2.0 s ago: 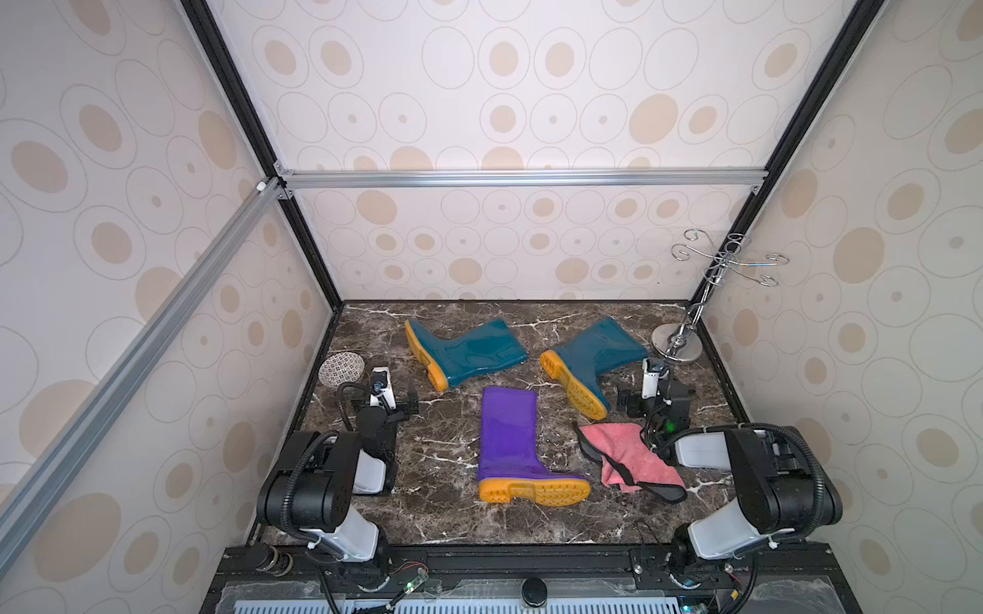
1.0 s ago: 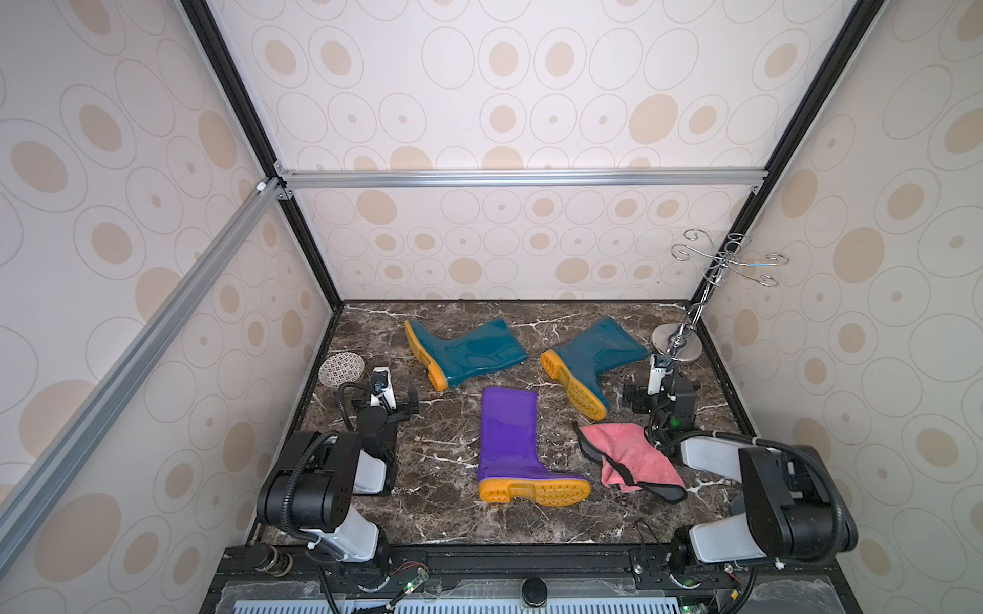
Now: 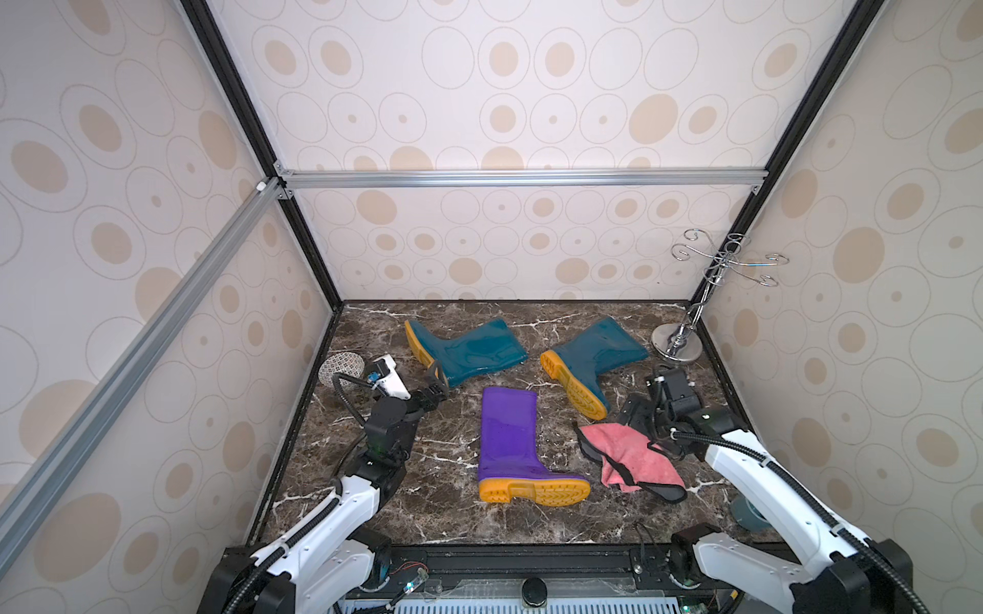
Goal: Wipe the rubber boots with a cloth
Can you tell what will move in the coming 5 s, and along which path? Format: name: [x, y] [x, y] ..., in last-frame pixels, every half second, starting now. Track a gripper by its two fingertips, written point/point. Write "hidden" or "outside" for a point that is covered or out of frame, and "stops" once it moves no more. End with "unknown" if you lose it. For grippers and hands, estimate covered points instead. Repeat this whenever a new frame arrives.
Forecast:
pink cloth with dark trim: [630, 461] [630, 461] [611, 449] [585, 434] [566, 411] [563, 404] [558, 404] [540, 408] [503, 428] [495, 409] [502, 398]
left gripper: [436, 368]/[445, 396] [499, 424]/[493, 459] [516, 472]/[502, 505] [512, 482]/[504, 514] [507, 481]/[500, 511] [509, 479]/[506, 501] [510, 476]/[505, 499] [500, 472]/[494, 499] [487, 477]/[482, 506] stops
right gripper: [628, 399]/[627, 424] [596, 434]/[611, 468] [590, 438]/[595, 452] [570, 434]/[572, 442] [552, 418]/[554, 426] [548, 413]/[550, 421] [545, 414]/[547, 421] [529, 417]/[531, 425] [494, 430]/[497, 438] [485, 408]/[488, 415] [492, 398]/[495, 405]

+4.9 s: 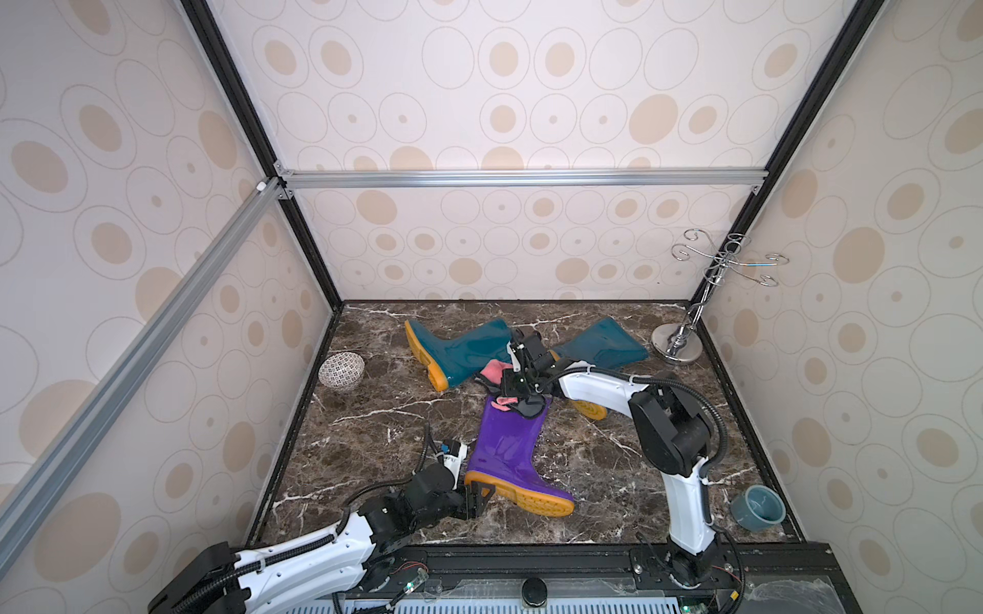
pink cloth with dark trim: [507, 388] [481, 436] [490, 439] [499, 441] [510, 440] [517, 427] [497, 437] [486, 454] [524, 476] [541, 484] [539, 451]
right gripper: [496, 387]/[499, 394] [475, 441]/[478, 448] [485, 443]/[488, 451] [495, 446]/[498, 454] [505, 444]/[508, 452] [507, 429]/[510, 437] [490, 443]/[493, 450] [482, 461]/[485, 469] [521, 485]/[524, 491] [536, 490]/[539, 497] [528, 449]/[531, 457]

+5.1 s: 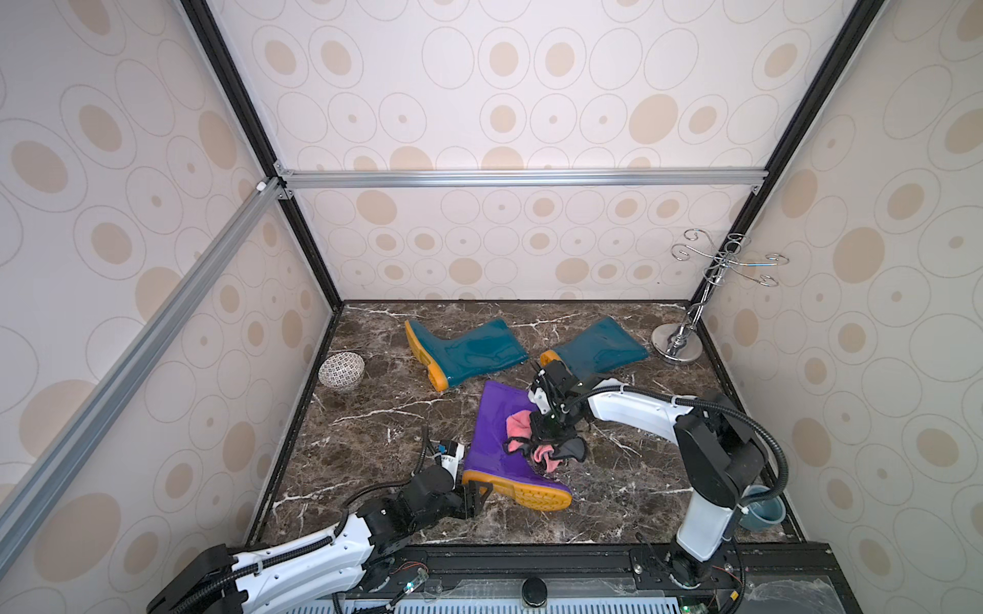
pink cloth with dark trim: [538, 442] [534, 398] [504, 403] [473, 408] [488, 385] [511, 448] [545, 473] [542, 445] [539, 418] [526, 453] [491, 433]
right gripper: [525, 439]/[528, 447] [522, 394]/[525, 402] [493, 402]/[496, 410] [464, 410]/[467, 418] [479, 391]/[482, 399] [508, 454]/[511, 462] [541, 477]/[544, 485] [530, 448]/[533, 456] [530, 422]/[533, 430] [523, 462]/[527, 469] [486, 437]/[489, 445]

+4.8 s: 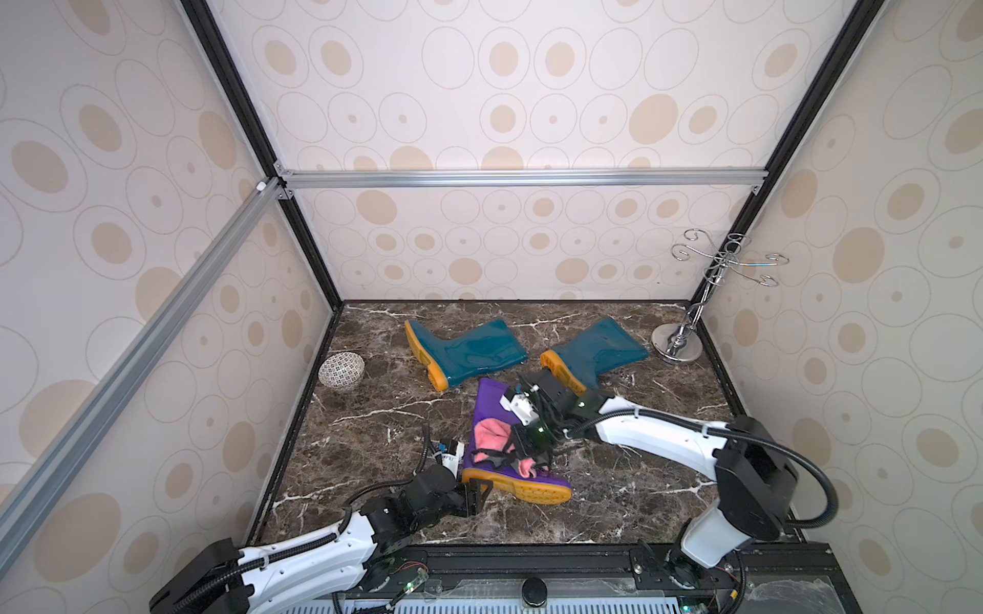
purple rubber boot: [505, 447] [505, 447] [507, 448] [509, 448] [510, 448] [510, 448] [510, 448] [510, 448] [511, 448] [495, 412] [474, 368]
pink cloth with dark trim: [501, 445] [476, 414] [508, 416] [539, 414] [561, 403] [571, 402] [573, 409] [572, 413] [573, 413] [581, 408] [594, 399]
left gripper: [482, 480]/[476, 511] [482, 480]/[476, 511] [485, 478]/[479, 509] [488, 476]/[482, 508] [497, 451]/[488, 481] [498, 434]/[489, 461] [494, 426]/[486, 452] [494, 421]/[487, 447] [490, 422]/[486, 443] [486, 395]/[481, 412] [488, 361]/[482, 375]
right gripper: [498, 451]/[501, 459] [468, 416]/[472, 424] [501, 421]/[504, 429] [532, 423]/[535, 430] [552, 412]/[554, 420] [563, 412]/[564, 420] [563, 420]/[565, 428] [563, 425]/[565, 432] [564, 425]/[565, 433] [571, 419]/[572, 427] [583, 410]/[584, 418]

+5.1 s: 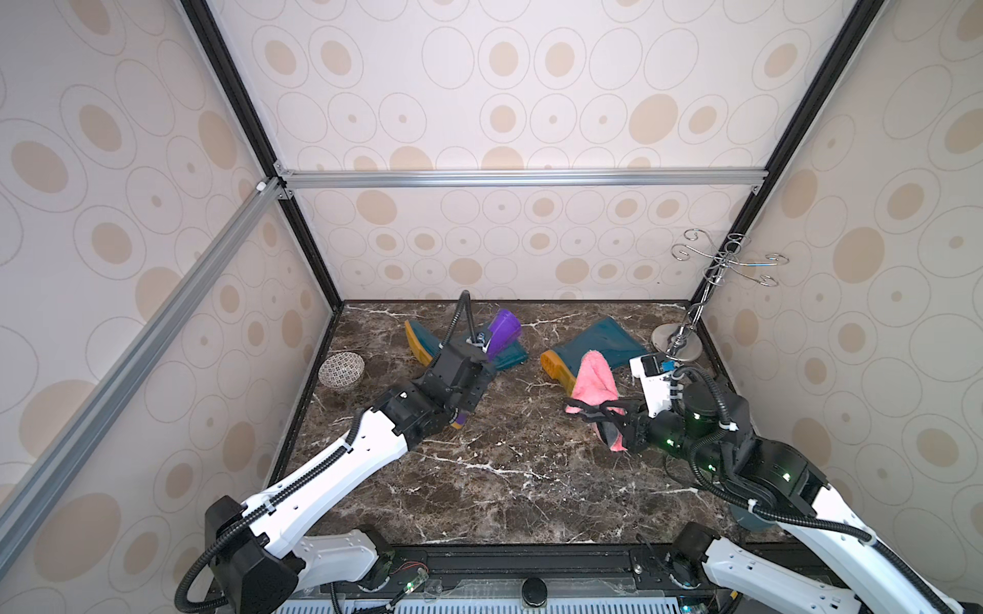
purple rubber boot: [475, 373] [485, 404] [516, 425] [519, 431] stops
pink cloth with dark trim: [597, 398] [613, 404] [617, 411] [604, 410] [531, 388] [498, 394] [486, 394] [512, 427] [524, 440] [531, 438] [559, 427]
left gripper: [493, 364]/[487, 378] [522, 391]/[525, 402] [556, 433]/[562, 441] [539, 422]/[555, 454] [487, 418]/[487, 447] [484, 445]/[484, 471] stops
right gripper: [585, 408]/[587, 416] [599, 416]/[601, 424] [604, 421]/[605, 428] [593, 421]/[594, 428] [521, 396]/[522, 404] [488, 394]/[491, 402] [476, 398]/[479, 406] [504, 433]/[507, 441] [518, 446]/[521, 453] [523, 444]/[526, 452] [552, 432]/[555, 440]

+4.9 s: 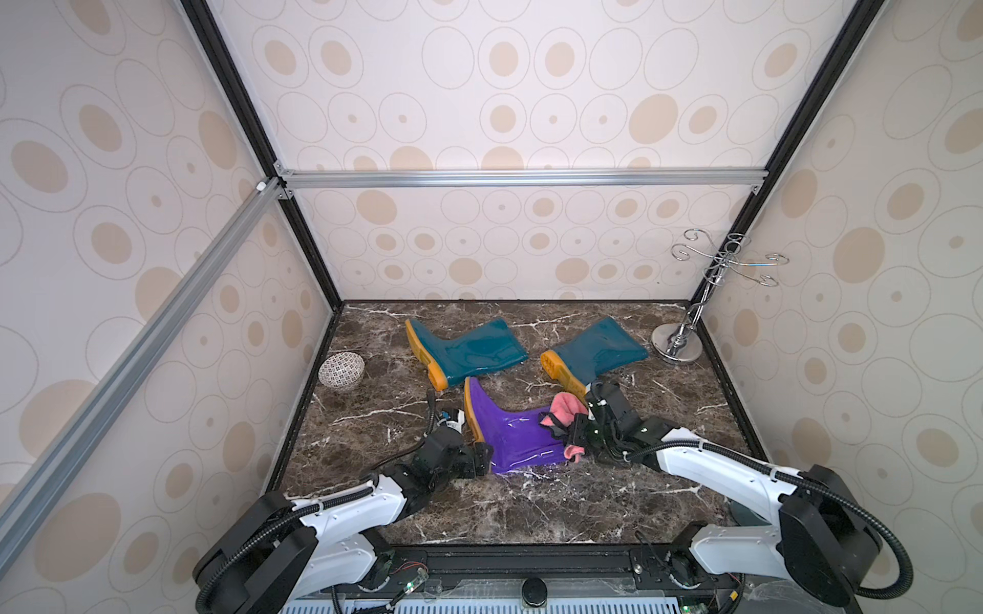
pink cloth with dark trim: [570, 424] [516, 442] [519, 441] [563, 434] [546, 443] [540, 450] [570, 444] [545, 447] [557, 445] [549, 453] [515, 465]
right gripper: [562, 428]/[565, 436] [511, 447]/[514, 455] [512, 448]/[515, 455] [554, 438]/[557, 446] [535, 447]/[538, 455] [525, 453]/[528, 460] [554, 443]/[557, 451] [533, 445]/[536, 453] [545, 442]/[548, 450] [535, 451]/[538, 458] [501, 464]/[504, 471]

